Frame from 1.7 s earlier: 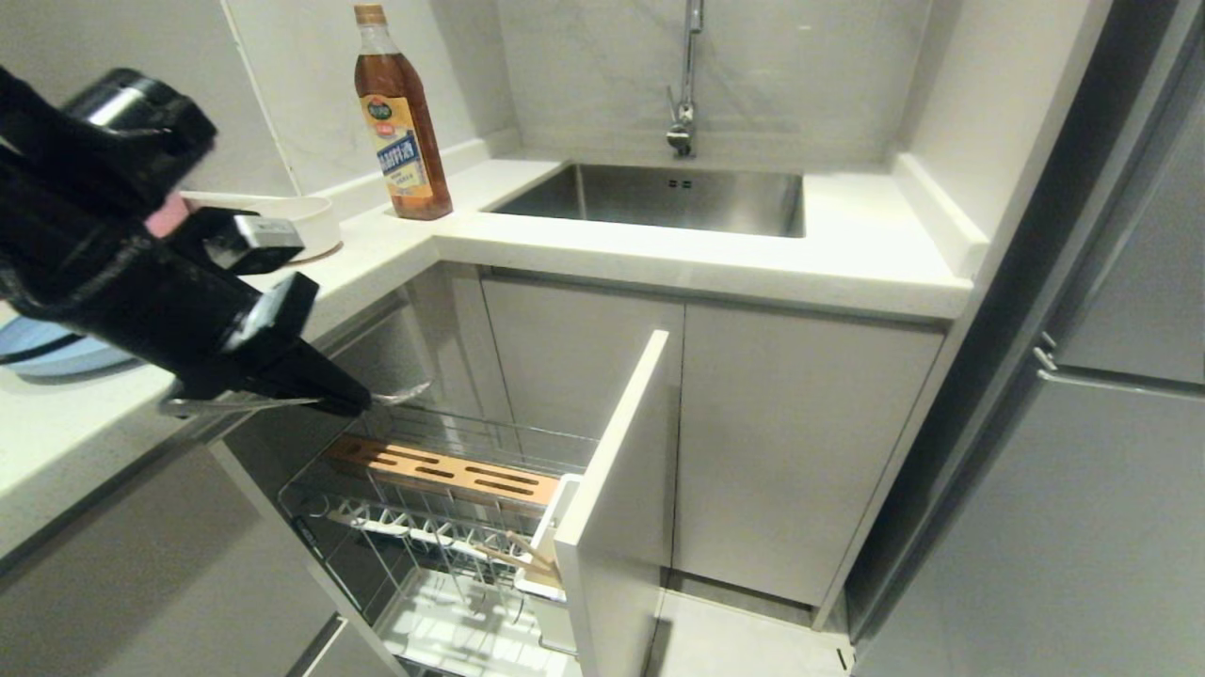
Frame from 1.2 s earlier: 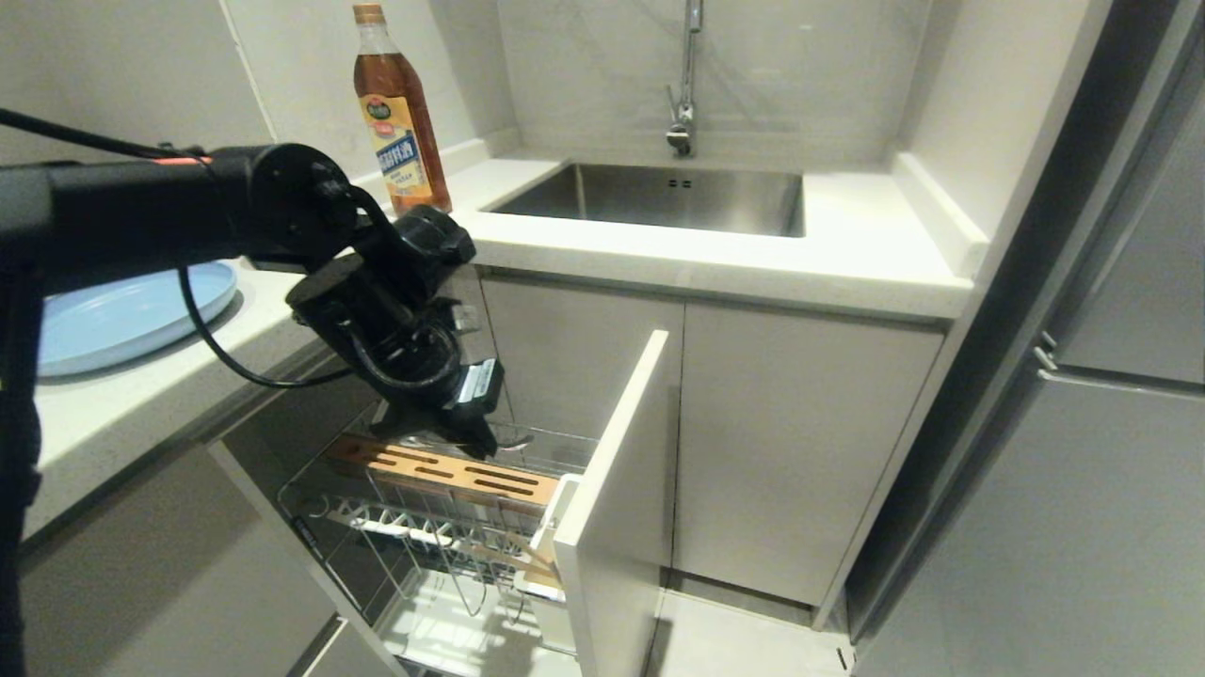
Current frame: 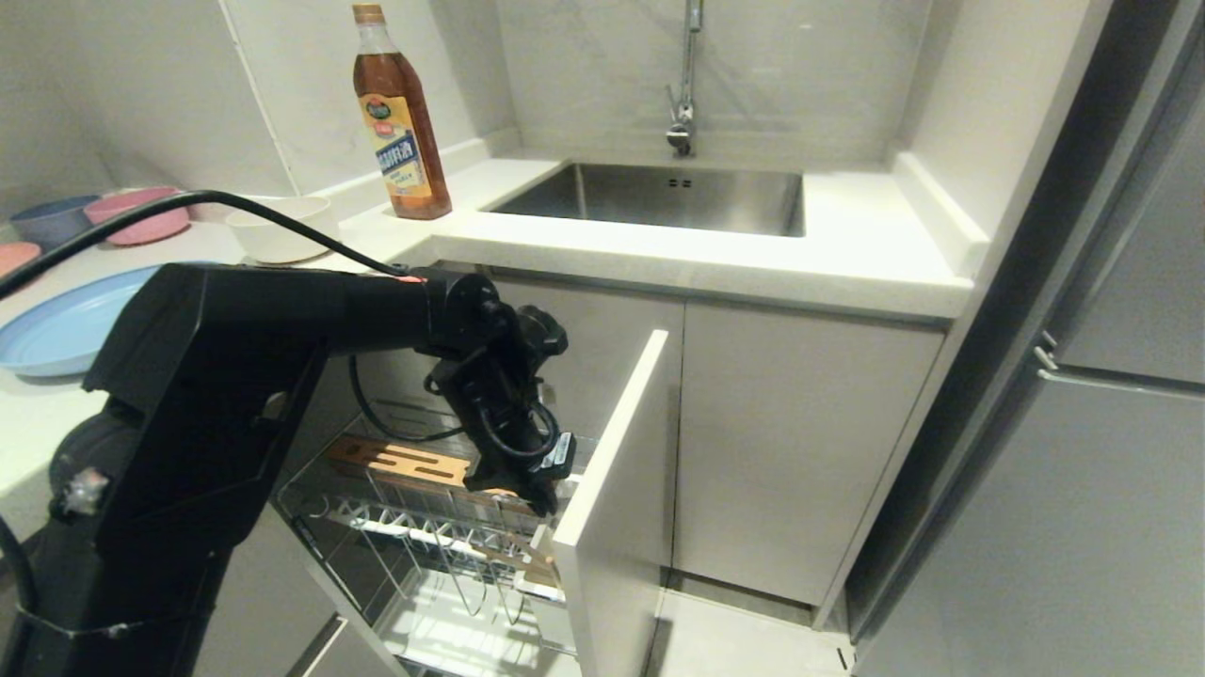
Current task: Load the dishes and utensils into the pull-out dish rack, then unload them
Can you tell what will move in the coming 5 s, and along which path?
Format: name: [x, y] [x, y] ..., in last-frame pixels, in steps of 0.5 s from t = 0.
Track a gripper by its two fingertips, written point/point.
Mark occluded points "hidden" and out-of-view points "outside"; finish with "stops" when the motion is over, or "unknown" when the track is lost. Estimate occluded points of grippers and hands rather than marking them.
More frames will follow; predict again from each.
metal spoon: [531, 502] [547, 510] [556, 518] stops
robot's left gripper: [544, 514]/[547, 514] [556, 512]/[559, 512] [562, 515]/[565, 515] [563, 518]/[566, 517] [552, 513]/[568, 511] [530, 503]/[585, 498] [497, 469]/[557, 464] [462, 407]/[464, 406] [263, 264]/[266, 263] [188, 141]/[190, 140] [266, 191]/[268, 191]

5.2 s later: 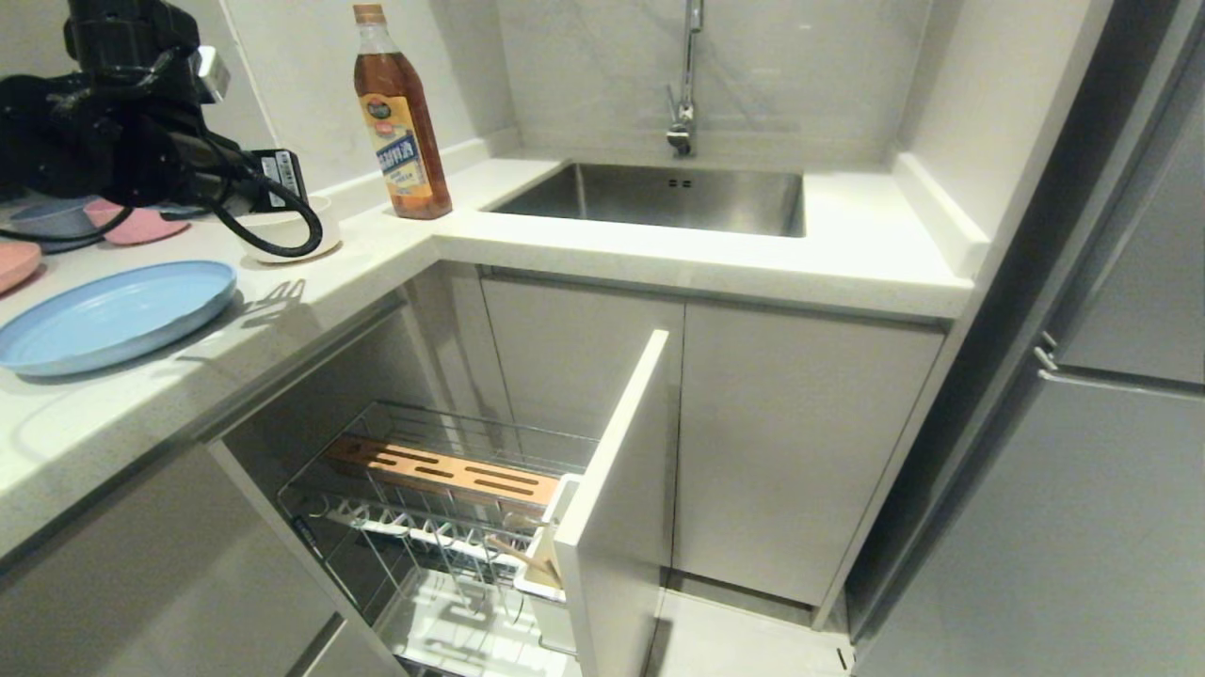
white bowl: [284, 229] [284, 229] [284, 229] [284, 229] [284, 227] [284, 220] [281, 220] [271, 219] [244, 195] [266, 184] [359, 233]
robot's left gripper: [269, 203]/[276, 202] [244, 201]/[314, 204] [244, 206]/[332, 212] [256, 209]/[346, 217] [270, 222]/[359, 231] [274, 232]/[363, 241] [289, 234]/[347, 240] [314, 233]/[316, 233] [286, 190]/[288, 190] [286, 141]/[288, 140] [403, 195]/[404, 195]

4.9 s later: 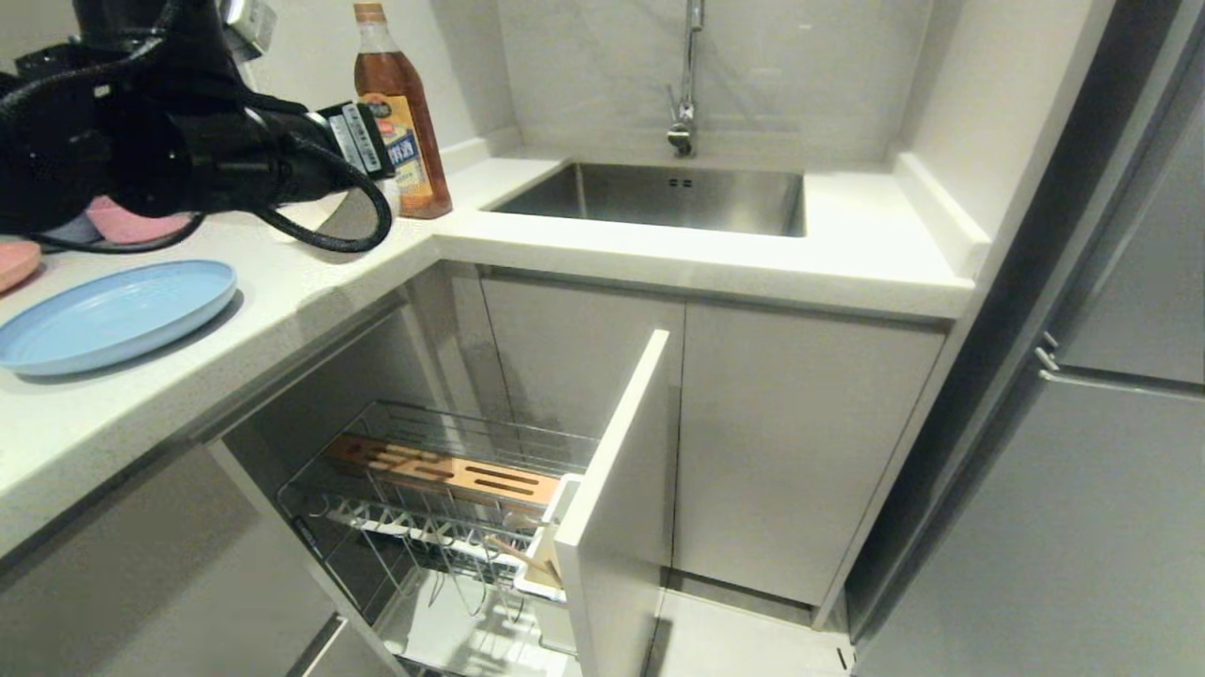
white bowl: [333, 203] [425, 311] [476, 355] [487, 371] [498, 390] [509, 409] [512, 419] [511, 423] [510, 427] [509, 427] [510, 418]
robot's left gripper: [375, 171]/[377, 171] [439, 261]/[440, 260] [473, 307]/[474, 305] [481, 332]/[482, 331] [496, 357]/[496, 356] [504, 380]/[505, 378] [510, 383]/[511, 382] [512, 389]/[513, 388] [512, 391]/[512, 390] [508, 395]/[508, 394] [504, 386]/[504, 385]

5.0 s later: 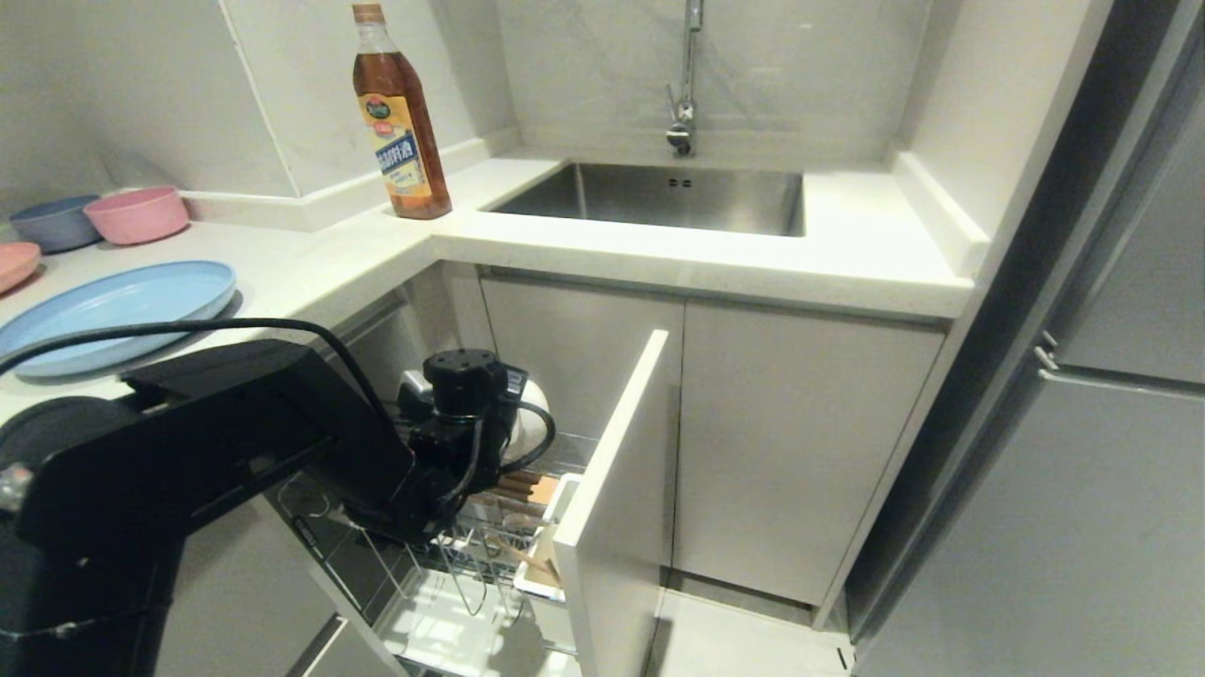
robot's left gripper: [504, 386]/[504, 385] [500, 374]/[501, 372] [504, 385]/[505, 384] [505, 390]/[505, 389] [506, 394]/[506, 393] [506, 407]/[506, 406] [505, 412]/[505, 411] [504, 412]/[504, 411] [497, 433]/[511, 391] [472, 450]/[498, 386] [455, 401]/[456, 398]

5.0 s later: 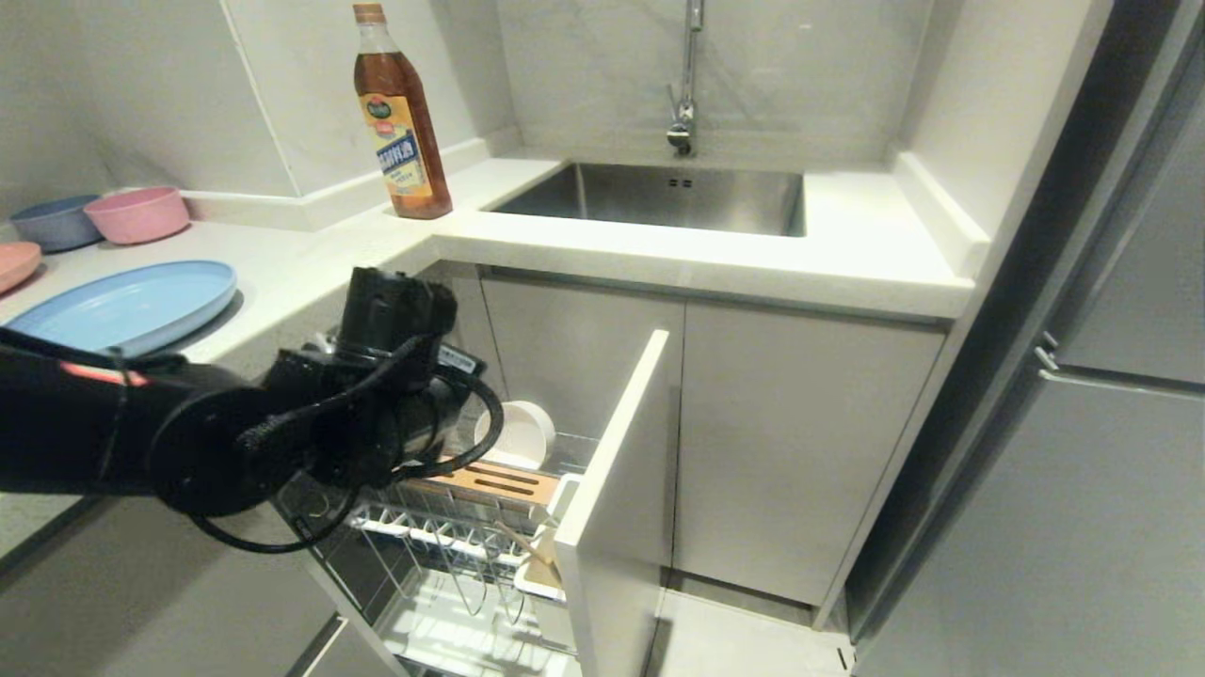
blue plate: [115, 318] [115, 318] [115, 318] [115, 318] [115, 318] [115, 318] [112, 319] [105, 321] [63, 349] [73, 244] [210, 242]
robot's left gripper: [455, 401]/[456, 398] [421, 254]/[422, 253] [243, 201]/[245, 201] [194, 241]/[241, 242] [140, 262]/[247, 266] [148, 287]/[267, 292] [136, 296]/[261, 302] [159, 301]/[232, 305] [185, 301]/[189, 301] [159, 162]/[163, 161] [255, 81]/[259, 79]

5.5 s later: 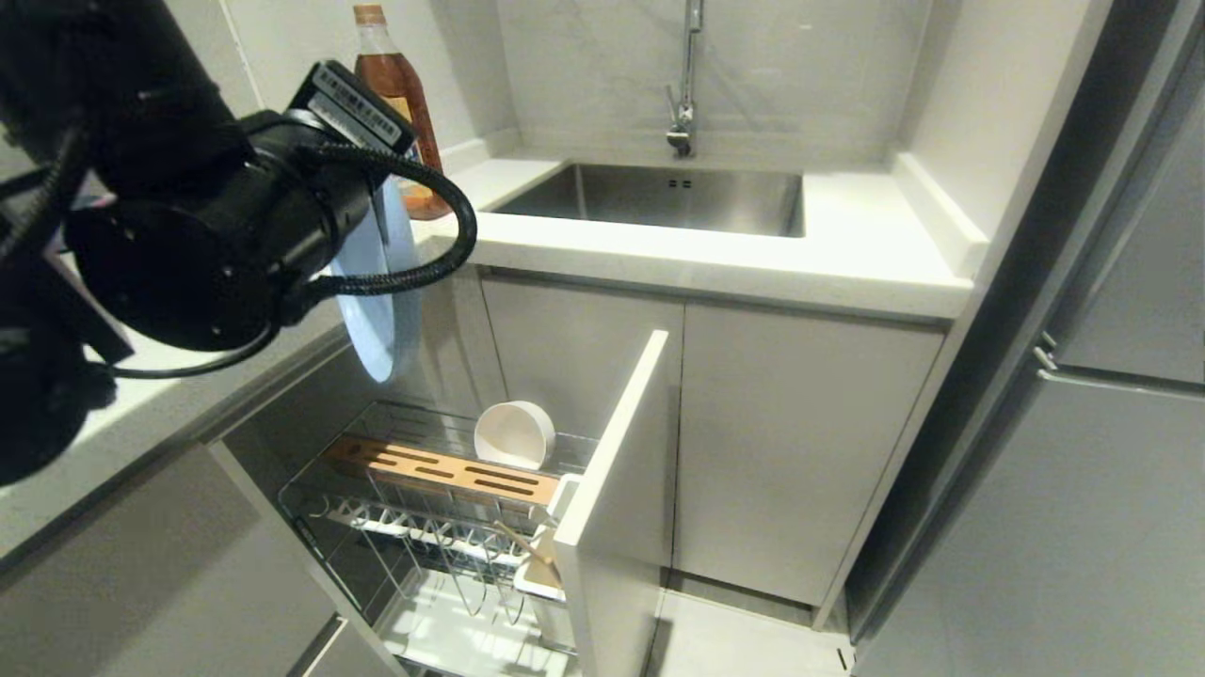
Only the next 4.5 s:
blue plate: [365, 269] [435, 366] [463, 433] [446, 452] [446, 454] [447, 456] [448, 457] [443, 458] [442, 465] [442, 472]
robot's left gripper: [371, 150]/[373, 147] [413, 267]/[414, 265] [435, 339]/[436, 336] [424, 370]/[425, 368] [427, 374]/[428, 372] [425, 383]/[426, 381] [426, 391]/[427, 388] [426, 394]/[427, 392] [425, 402]/[429, 390] [415, 426]/[437, 372]

